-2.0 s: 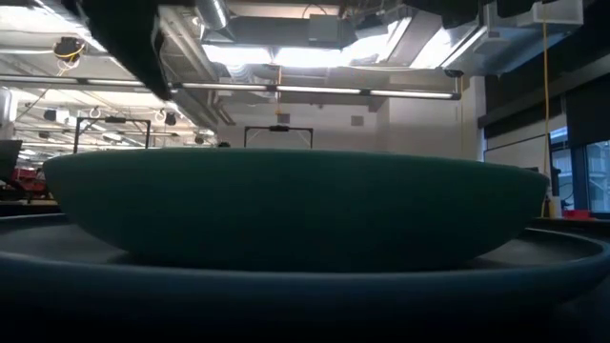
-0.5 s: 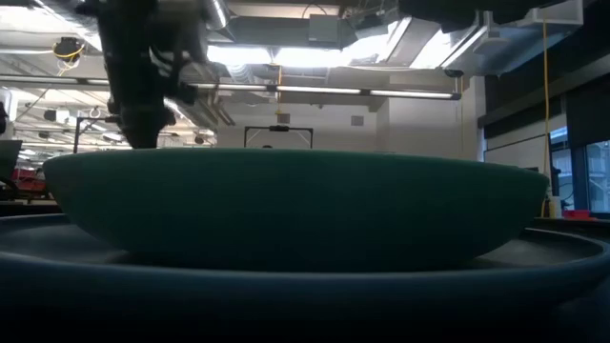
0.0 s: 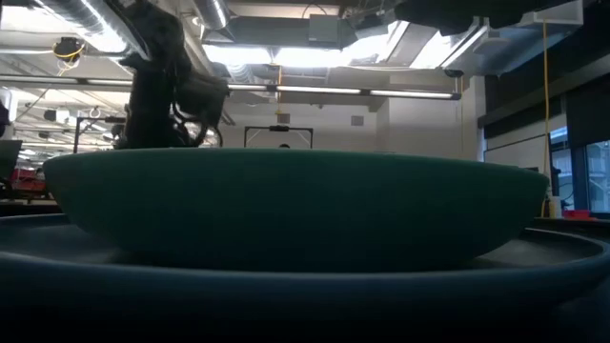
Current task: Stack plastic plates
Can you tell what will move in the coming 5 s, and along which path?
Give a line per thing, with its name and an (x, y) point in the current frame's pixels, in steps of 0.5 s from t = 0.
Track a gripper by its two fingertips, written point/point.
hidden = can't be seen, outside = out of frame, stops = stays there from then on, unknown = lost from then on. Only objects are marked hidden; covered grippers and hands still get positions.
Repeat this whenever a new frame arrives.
left gripper: (144, 205)/(153, 200) (151, 206)/(157, 202) (151, 205)/(156, 202) (149, 205)/(154, 202) (147, 204)/(152, 201) outside outside outside outside (96, 100)/(101, 97) outside

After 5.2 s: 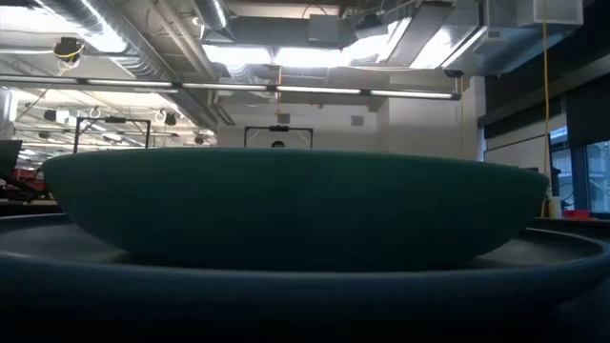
translucent orange plastic plate: hidden hidden hidden hidden hidden (199, 68) (260, 125) hidden hidden hidden hidden
left gripper: outside outside outside outside outside outside (226, 91)/(238, 84) outside outside (160, 74)/(167, 69) (152, 81)/(158, 75)

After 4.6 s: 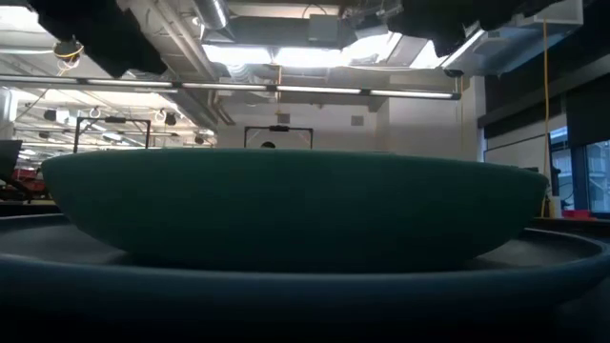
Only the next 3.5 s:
left gripper: (160, 74)/(167, 69) (150, 83)/(155, 77) (138, 77)/(141, 71) (147, 75)/(149, 70) stops
right gripper: (387, 27)/(387, 21) (394, 36)/(394, 30) (421, 67)/(421, 61) (459, 96)/(460, 91) (470, 101)/(471, 96) (467, 107)/(468, 102) stops

